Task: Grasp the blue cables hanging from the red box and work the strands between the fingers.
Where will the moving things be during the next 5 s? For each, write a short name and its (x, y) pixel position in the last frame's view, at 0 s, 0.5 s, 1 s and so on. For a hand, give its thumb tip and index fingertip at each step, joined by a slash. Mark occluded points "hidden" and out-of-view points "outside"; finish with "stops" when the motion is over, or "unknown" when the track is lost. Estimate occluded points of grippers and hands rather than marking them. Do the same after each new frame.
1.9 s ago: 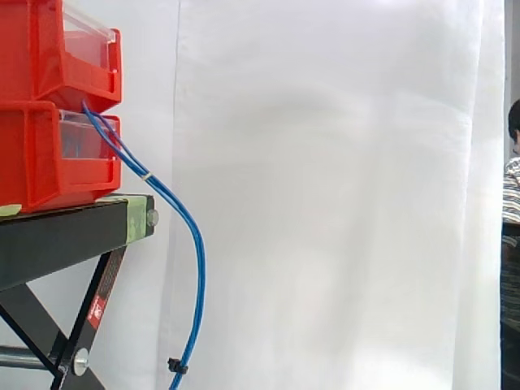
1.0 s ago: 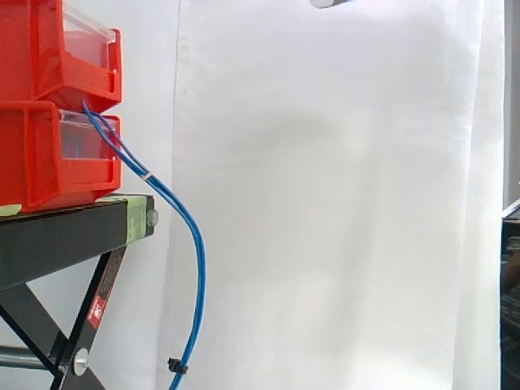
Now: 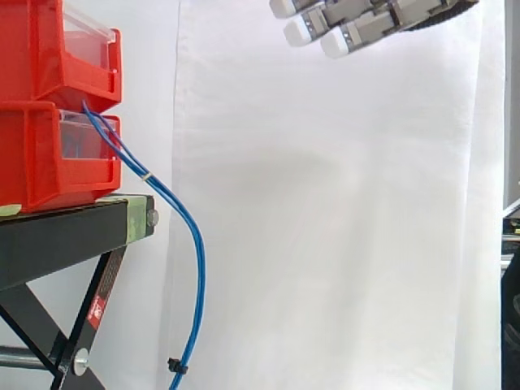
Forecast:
blue cable bundle: (180, 210) (180, 210) (180, 210) (180, 210) (177, 211) (166, 218) (170, 216) (175, 214) stops
five-fingered robot hand: outside outside (375, 0)/(257, 118) (366, 24)/(246, 159) (340, 58)/(216, 197) (295, 129)/(166, 256) (264, 141)/(137, 267) (232, 154)/(108, 279) (227, 140)/(108, 260) (222, 127)/(109, 241) (219, 175)/(111, 287)

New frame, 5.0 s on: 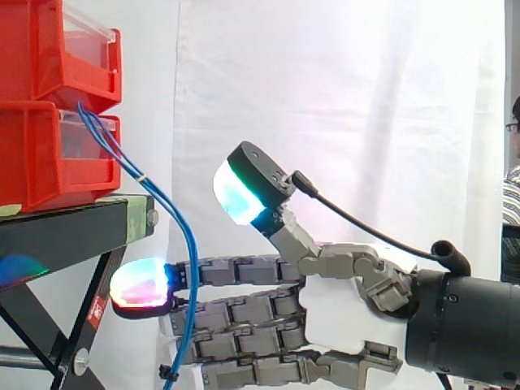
blue cable bundle: (175, 214) (175, 214) (175, 214) (175, 214) (175, 214) (176, 213) (177, 212) (179, 212) (194, 213) (212, 216) (223, 217)
five-fingered robot hand: (219, 175)/(111, 287) (192, 150)/(84, 260) (185, 159)/(84, 270) (184, 156)/(81, 268) (183, 151)/(76, 266) (181, 154)/(77, 270) (178, 157)/(78, 274) (176, 160)/(78, 278) (173, 164)/(77, 282) (170, 167)/(76, 289) (170, 167)/(77, 289)

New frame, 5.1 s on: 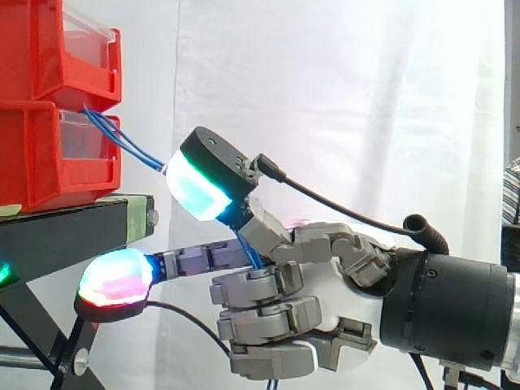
blue cable bundle: (223, 217) (225, 214) (236, 203) (242, 202) (248, 200) (253, 199) (249, 210) (248, 214) stops
five-fingered robot hand: (170, 166)/(79, 287) (173, 158)/(86, 277) (178, 133)/(94, 248) (183, 131)/(105, 243) (189, 129)/(116, 238) (194, 127)/(127, 233) (193, 152)/(132, 258) (193, 162)/(134, 268) stops

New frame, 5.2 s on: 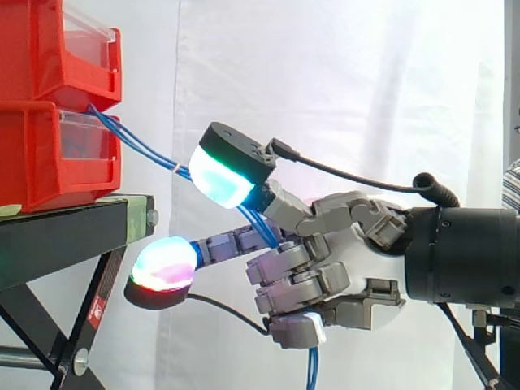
blue cable bundle: (248, 214) (248, 214) (245, 212) (238, 208) (230, 205) (227, 200) (227, 195) (226, 190) (224, 177) (221, 163) (219, 156)
five-fingered robot hand: (193, 163)/(133, 269) (193, 163)/(133, 269) (188, 146)/(133, 251) (177, 106)/(132, 206) (165, 66)/(132, 161) (160, 46)/(134, 136) (159, 38)/(138, 125) (159, 30)/(142, 114) (156, 19)/(147, 95) (153, 7)/(152, 75) (152, 1)/(152, 67)

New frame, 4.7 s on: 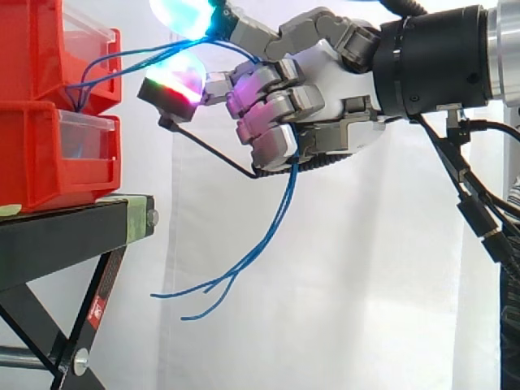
blue cable bundle: (219, 157) (219, 155) (214, 156) (232, 165) (229, 167) (226, 168) (233, 165) (231, 160) (230, 158) (238, 163) (236, 159)
five-fingered robot hand: (152, 2)/(154, 67) (152, 0)/(151, 67) (146, 8)/(155, 63) (140, 16)/(154, 63) (138, 26)/(149, 67) (136, 35)/(144, 71) (134, 31)/(140, 66) (132, 26)/(136, 61) (132, 25)/(132, 60) (136, 42)/(123, 73) (135, 14)/(135, 52)

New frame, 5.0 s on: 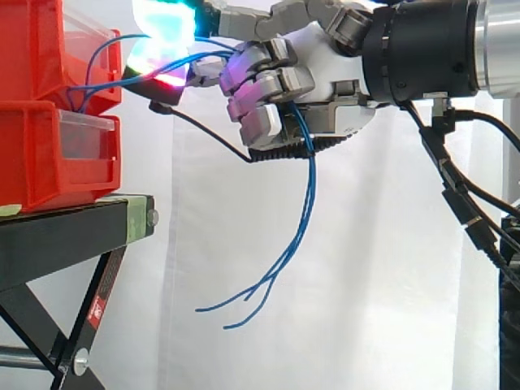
blue cable bundle: (236, 159) (237, 154) (228, 151) (227, 152) (229, 152) (230, 153) (234, 158) (239, 165) stops
five-fingered robot hand: (135, 14)/(135, 52) (136, 6)/(141, 45) (146, 1)/(150, 38) (140, 3)/(153, 41) (137, 6)/(155, 44) (136, 7)/(155, 45) (138, 13)/(157, 52) (140, 22)/(160, 60) stops

